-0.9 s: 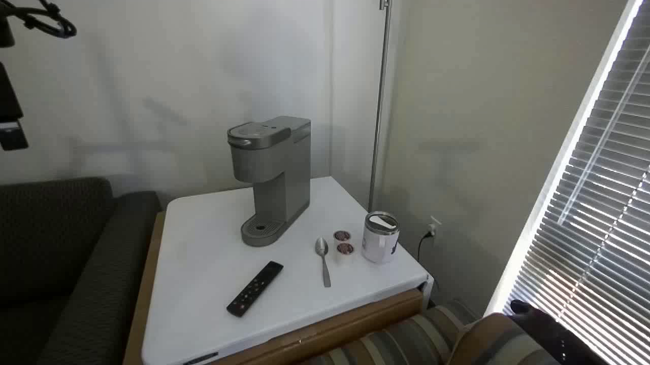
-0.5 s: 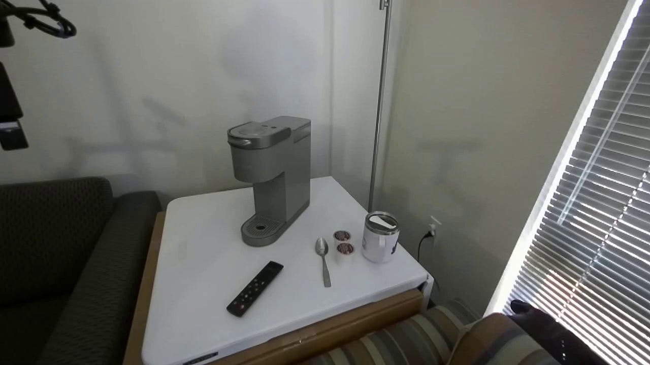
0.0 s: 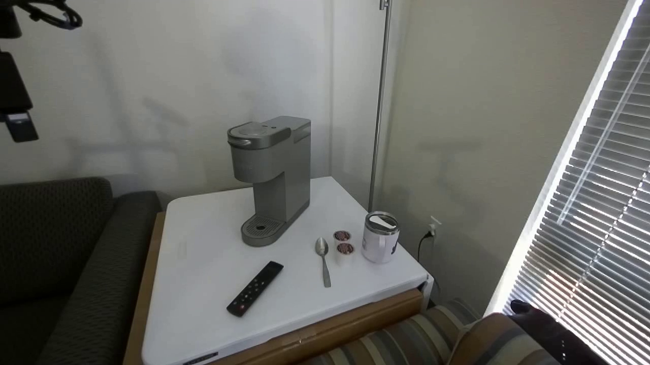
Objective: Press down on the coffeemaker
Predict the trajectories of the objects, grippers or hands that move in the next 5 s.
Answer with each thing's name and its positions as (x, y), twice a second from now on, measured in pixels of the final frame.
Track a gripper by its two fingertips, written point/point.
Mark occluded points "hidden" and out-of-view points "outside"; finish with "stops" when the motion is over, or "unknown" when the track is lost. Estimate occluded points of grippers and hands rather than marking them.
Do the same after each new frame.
gripper: (31, 139)/(12, 121) (71, 115)/(50, 101) (121, 96)/(96, 87) (125, 94)/(99, 85) (177, 92)/(145, 84) (218, 83)/(191, 81) (232, 93)/(226, 92) (237, 105)/(237, 105) (245, 119)/(245, 119) (249, 126)/(249, 125) (248, 131)/(248, 131)

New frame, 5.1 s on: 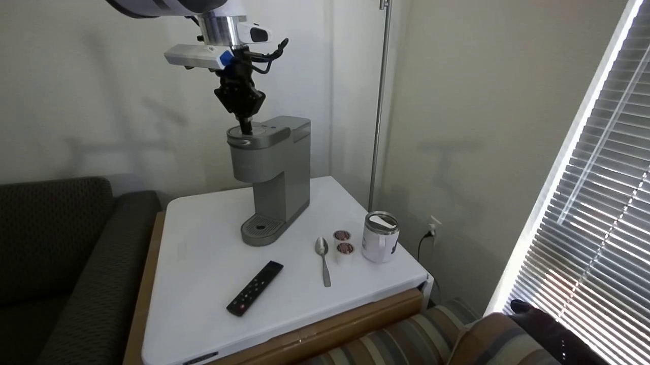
gripper: (248, 132)/(248, 132) (248, 133)/(248, 133) (249, 132)/(249, 132) (249, 132)/(249, 132) (249, 133)/(249, 133) (253, 131)/(252, 131) (265, 116)/(265, 116) (265, 93)/(265, 93) (267, 91)/(259, 89) (273, 91)/(249, 87) (272, 91)/(242, 87)

